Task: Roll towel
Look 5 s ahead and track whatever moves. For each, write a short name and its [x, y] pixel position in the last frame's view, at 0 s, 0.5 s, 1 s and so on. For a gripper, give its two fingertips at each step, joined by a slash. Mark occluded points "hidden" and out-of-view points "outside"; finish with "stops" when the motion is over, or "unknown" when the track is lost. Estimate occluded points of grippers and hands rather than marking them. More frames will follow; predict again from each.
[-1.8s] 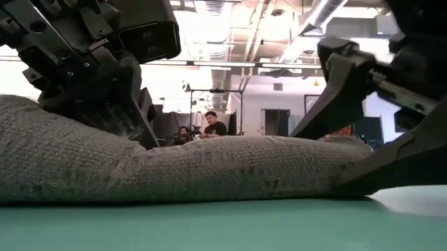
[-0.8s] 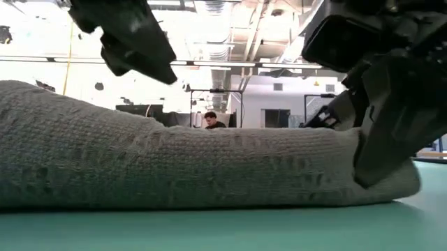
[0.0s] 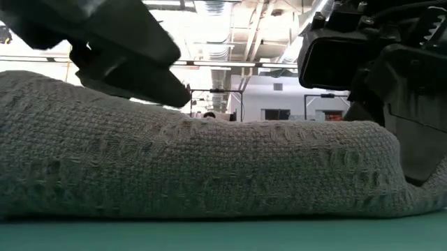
gray woven towel: [208, 160] [212, 163] [228, 176] [236, 180] [236, 181] [232, 182] [226, 181] [223, 173] [223, 164] [223, 168] [221, 169]
left gripper: [175, 59]/[186, 103] [77, 95]/[115, 116] [78, 163]/[108, 155] [86, 190]/[106, 173] [94, 190]/[110, 174] [97, 189]/[114, 174] [79, 167]/[102, 164] [114, 61]/[125, 95] [227, 14]/[195, 67] [313, 81]/[277, 109] [315, 124]/[293, 132]
right gripper: [416, 181]/[374, 153] [416, 181]/[374, 153] [418, 181]/[379, 153] [413, 156]/[379, 145] outside outside [446, 195]/[434, 157] [446, 178]/[434, 149] [446, 155]/[446, 140] [446, 162]/[446, 145] [446, 164]/[446, 146]

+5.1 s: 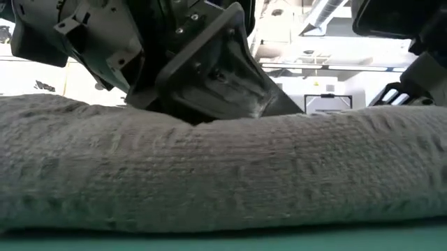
gray woven towel: [220, 169] [213, 172] [210, 167] [207, 162] [202, 150] [201, 144] [206, 144] [209, 147] [209, 156] [208, 165] [198, 164]
left gripper: [311, 131]/[293, 136] [304, 148]/[286, 148] [288, 145]/[273, 146] [272, 142]/[260, 144] [259, 140]/[250, 141] [264, 127]/[254, 129] [288, 108]/[277, 111] [310, 98]/[298, 102] [286, 128]/[277, 128] [263, 158]/[257, 155] [235, 148]/[230, 147]
right gripper: [446, 164]/[446, 146] [446, 164]/[444, 150] [432, 158]/[419, 150] [417, 153]/[394, 150] [385, 159]/[368, 152] [370, 163]/[360, 153] [362, 163]/[354, 153] [351, 161]/[345, 151] [347, 155]/[342, 148] [343, 149]/[339, 145] [349, 97]/[339, 100]

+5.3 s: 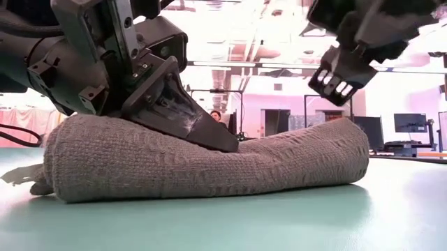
gray woven towel: [196, 162] [196, 162] [164, 160] [177, 159] [194, 158] [231, 158] [269, 166] [284, 180] [300, 173] [287, 166] [279, 165]
left gripper: [235, 148]/[230, 146] [237, 146]/[233, 145] [238, 144]/[234, 143] [217, 144]/[214, 142] [196, 132]/[194, 134] [213, 89]/[210, 110] [308, 106]/[297, 123] [359, 161]/[339, 157] [323, 58]/[229, 91] [259, 79]/[200, 94] [219, 147]/[199, 132]
right gripper: [367, 38]/[346, 45] [395, 105]/[353, 109] [335, 183]/[314, 162] [343, 180]/[329, 161] [357, 177]/[347, 160] [404, 178]/[391, 158] [446, 178]/[444, 157] [446, 178]/[446, 157] [446, 178]/[446, 157] [446, 174]/[446, 154] [446, 171]/[446, 152]

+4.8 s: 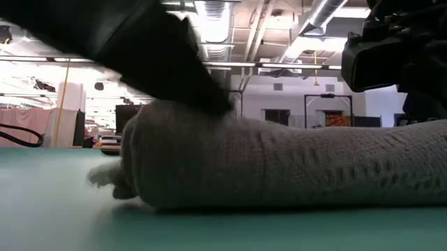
gray woven towel: [276, 163] [282, 167] [277, 162] [273, 164] [274, 163] [274, 164] [274, 164] [274, 164] [290, 159] [308, 153] [323, 150]
left gripper: [223, 110]/[199, 108] [214, 189]/[199, 160] [212, 162]/[205, 151] [203, 161]/[203, 151] [198, 161]/[200, 151] [188, 161]/[193, 151] [189, 161]/[193, 151] [189, 160]/[193, 150] [235, 109]/[210, 125] [285, 54]/[228, 98] [328, 22]/[253, 82]
right gripper: [446, 171]/[446, 152] [446, 171]/[446, 152] [446, 169]/[446, 152] [446, 162]/[436, 150] outside outside outside [446, 178]/[390, 149] outside outside outside

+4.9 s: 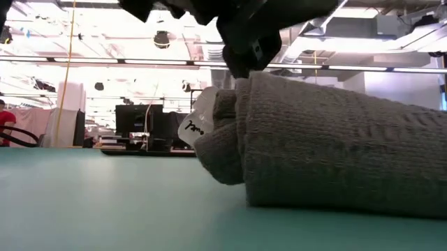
gray woven towel: [323, 149] [321, 160] [325, 168] [331, 169] [335, 169] [333, 168] [331, 169] [333, 167] [346, 162] [358, 157] [360, 155]
left gripper: [328, 7]/[244, 75] [326, 123]/[307, 128] [303, 146]/[292, 145] [297, 156]/[289, 153] [303, 157]/[295, 154] [301, 156]/[294, 153] [296, 156]/[289, 153] [284, 144]/[277, 146] [278, 84]/[265, 107] [271, 24]/[252, 68] [336, 37]/[290, 83]

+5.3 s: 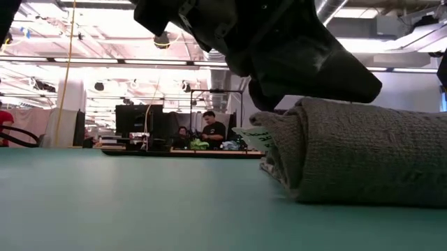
gray woven towel: [358, 155] [356, 166] [356, 165] [358, 164] [352, 164] [349, 164] stops
left gripper: [374, 93]/[335, 105] [325, 152]/[316, 150] [323, 152]/[314, 150] [320, 152]/[311, 150] [310, 152]/[302, 150] [304, 152]/[297, 150] [305, 150]/[298, 149] [310, 148]/[302, 147] [316, 145]/[307, 145] [322, 143]/[311, 142] [325, 141]/[314, 141]

